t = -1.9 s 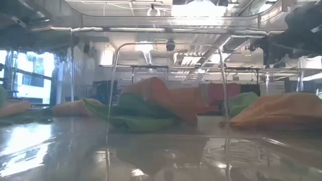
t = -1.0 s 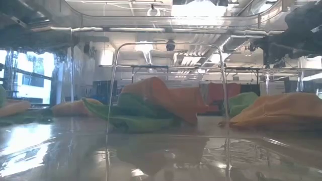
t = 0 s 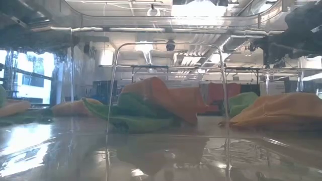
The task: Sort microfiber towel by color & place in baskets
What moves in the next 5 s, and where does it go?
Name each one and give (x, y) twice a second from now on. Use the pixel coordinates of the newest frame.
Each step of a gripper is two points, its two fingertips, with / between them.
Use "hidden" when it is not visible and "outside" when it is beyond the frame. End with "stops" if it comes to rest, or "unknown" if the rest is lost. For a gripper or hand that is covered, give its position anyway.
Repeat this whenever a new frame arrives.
orange microfiber towel: (164, 101) (164, 101) (164, 101) (164, 101) (164, 101) (164, 100) (164, 100) (155, 83) (144, 61) (137, 41) (153, 19)
left gripper: (78, 39)/(74, 42) (80, 38)/(75, 41) (80, 23)/(73, 25) (118, 20)/(106, 21) (148, 30)/(135, 27) (155, 60)/(146, 53) (143, 92)/(136, 88) (139, 68)/(133, 66) (137, 31)/(131, 30) (135, 1)/(130, 1) outside

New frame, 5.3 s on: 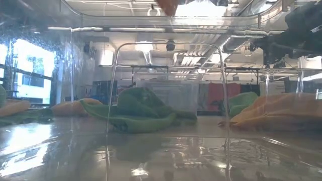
orange microfiber towel: (167, 5) hidden (166, 78) (166, 79) (155, 93) (147, 104) stops
left gripper: outside outside outside outside outside outside outside (184, 3)/(158, 5) (194, 9)/(165, 9) (194, 18)/(166, 16) (142, 23)/(126, 22)
right gripper: (253, 43)/(257, 47) (253, 43)/(257, 47) (253, 43)/(257, 47) (253, 43)/(257, 47) (253, 43)/(257, 47) (253, 43)/(257, 47) (253, 43)/(257, 47) (253, 43)/(257, 47) (256, 35)/(262, 41) (255, 23)/(264, 30) (238, 31)/(251, 29)

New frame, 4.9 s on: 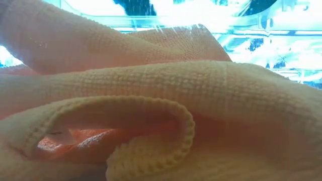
green microfiber towel: hidden hidden hidden hidden hidden (245, 73) hidden hidden hidden (229, 55) hidden
left gripper: (153, 23)/(136, 21) (112, 24)/(99, 23) (103, 25)/(91, 24) stops
right gripper: (236, 21)/(249, 20) (243, 65)/(257, 62) (246, 92)/(262, 92) (249, 97)/(260, 97) (250, 86)/(256, 86) (244, 48)/(249, 48) (246, 58)/(251, 58) (247, 75)/(252, 75) (247, 73)/(252, 73) (228, 38)/(233, 38) (215, 24)/(221, 24)

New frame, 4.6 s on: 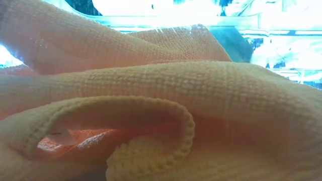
green microfiber towel: (229, 55) hidden hidden hidden hidden (210, 48) hidden hidden hidden hidden hidden
left gripper: (103, 25)/(91, 24) (104, 25)/(91, 24) (104, 24)/(91, 24) (105, 24)/(92, 24) (101, 24)/(89, 23) (97, 23)/(86, 22) (95, 21)/(83, 20) (88, 29)/(72, 27) (60, 57)/(43, 54) (30, 85)/(13, 83) outside
right gripper: (222, 26)/(227, 26) (213, 23)/(218, 23) (204, 21)/(209, 21) (194, 18)/(200, 18) (203, 25)/(215, 27) (212, 33)/(229, 36) (228, 55)/(258, 54) (239, 63)/(278, 57) (242, 65)/(277, 57) stops

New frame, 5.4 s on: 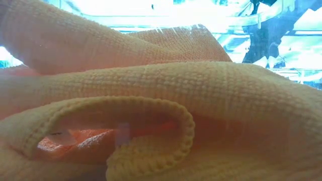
green microfiber towel: hidden (10, 59) (12, 42) (28, 31) (47, 22) (71, 16) (110, 19) (149, 23) hidden hidden hidden
left gripper: outside outside outside outside outside outside outside outside (167, 21)/(152, 23) (157, 24)/(143, 22) (162, 16)/(143, 23)
right gripper: (242, 65)/(277, 57) (242, 65)/(277, 57) (241, 65)/(277, 57) (239, 64)/(279, 58) (237, 63)/(280, 58) (235, 62)/(280, 59) (233, 64)/(271, 62) (231, 66)/(262, 64) (231, 66)/(262, 64) (232, 66)/(264, 64) (232, 66)/(266, 64)

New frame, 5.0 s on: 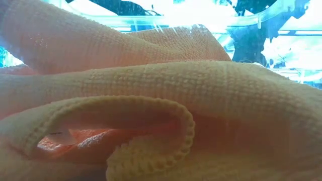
light orange microfiber towel: hidden hidden hidden hidden hidden hidden hidden (244, 85) (224, 34) (192, 15) hidden
left gripper: (162, 16)/(143, 23) (155, 22)/(139, 29) (153, 33)/(133, 33) (153, 36)/(136, 35) (120, 28)/(105, 28) (108, 16)/(93, 18) (91, 17)/(80, 18) (82, 14)/(74, 13) (76, 9)/(70, 9) stops
right gripper: (232, 66)/(266, 64) (230, 68)/(271, 64) (230, 68)/(271, 64) (234, 71)/(273, 65) (257, 93)/(282, 83) (254, 111)/(272, 111) (257, 108)/(263, 108) (240, 57)/(245, 58) outside outside outside

